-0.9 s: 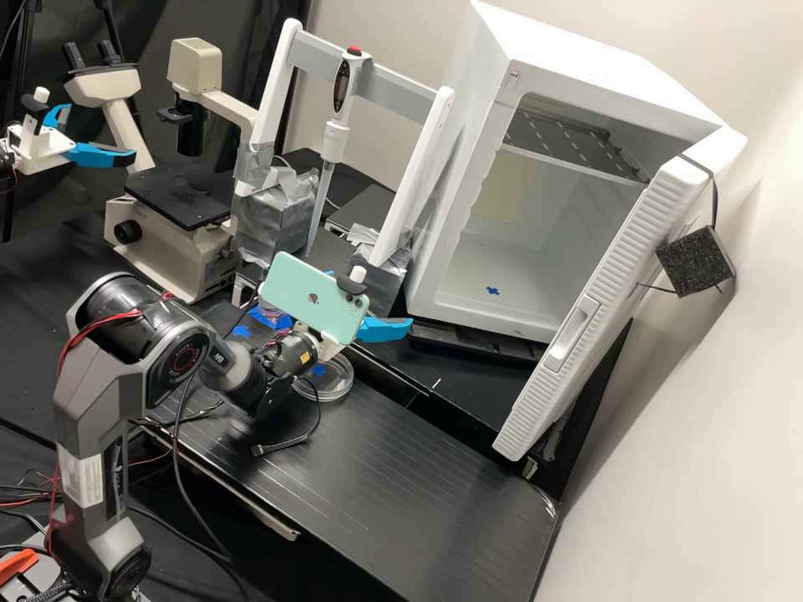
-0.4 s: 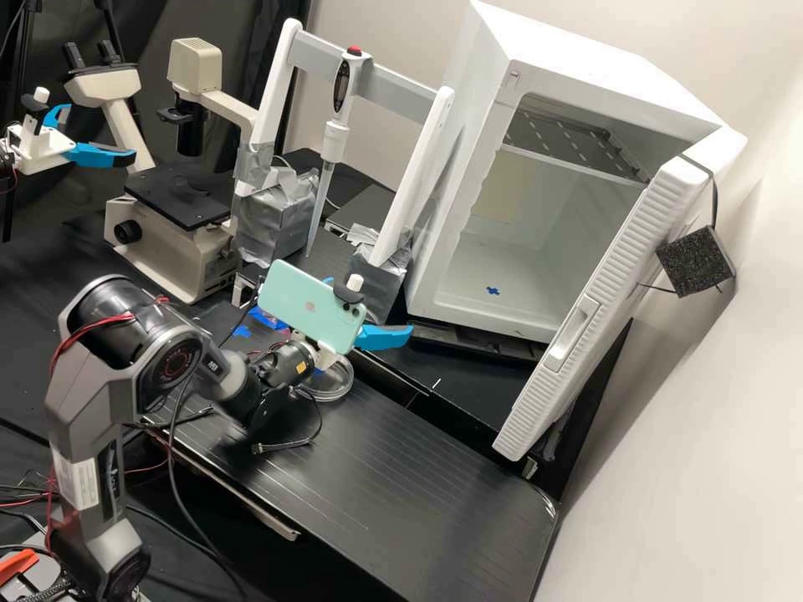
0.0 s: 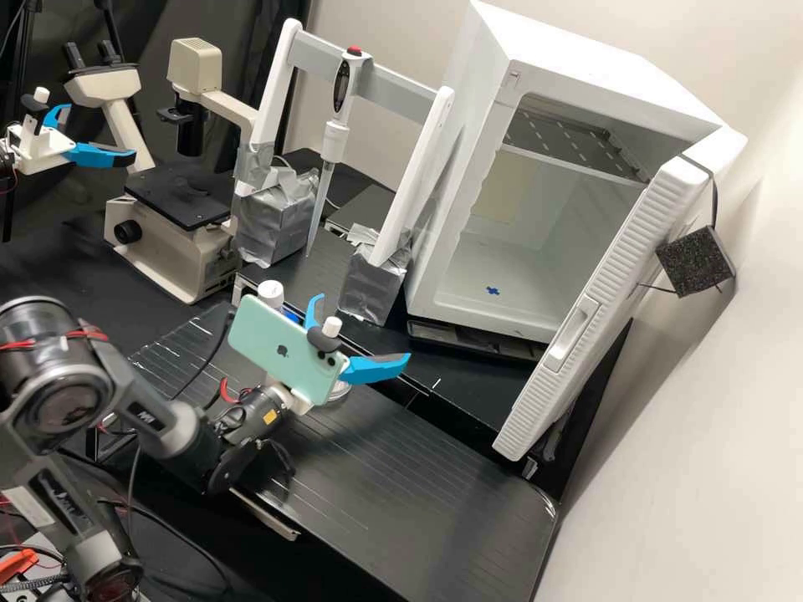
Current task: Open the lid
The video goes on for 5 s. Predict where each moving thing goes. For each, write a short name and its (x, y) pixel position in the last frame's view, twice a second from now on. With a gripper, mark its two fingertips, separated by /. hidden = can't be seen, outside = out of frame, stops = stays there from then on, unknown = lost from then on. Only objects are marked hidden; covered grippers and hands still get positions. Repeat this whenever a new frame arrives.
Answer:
robot's right gripper: (389, 347)/(328, 303) (359, 358)/(293, 318) (356, 373)/(291, 335) (349, 376)/(284, 341) (353, 380)/(289, 344) (356, 384)/(292, 346) (345, 373)/(299, 346) (344, 373)/(299, 346) (345, 374)/(300, 347) (350, 376)/(305, 348) (352, 375)/(307, 346)

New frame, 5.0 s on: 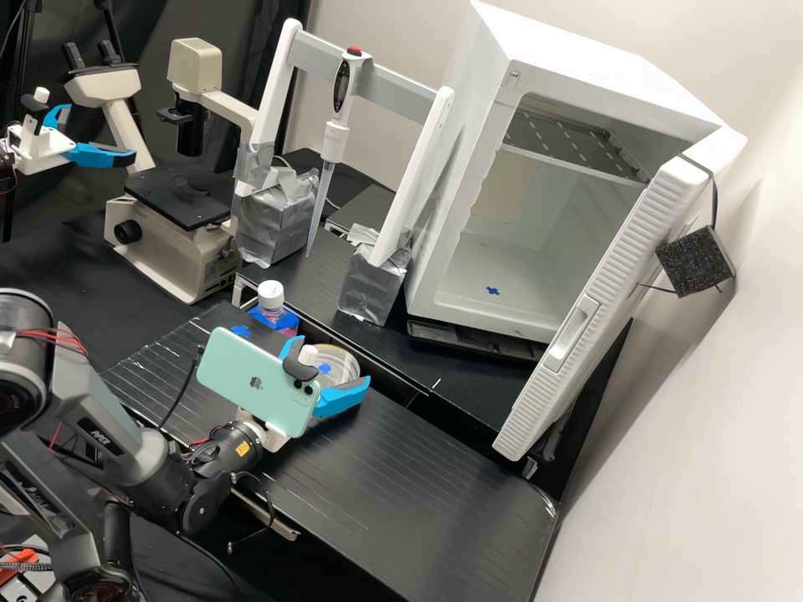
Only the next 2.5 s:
clear petri dish lid: (326, 369) (345, 376) (389, 402) (409, 416) (410, 420) (409, 424)
robot's right gripper: (352, 375)/(307, 346) (369, 380)/(327, 344) (414, 415)/(378, 371) (438, 446)/(388, 383) (437, 441)/(386, 380) (437, 414)/(385, 348)

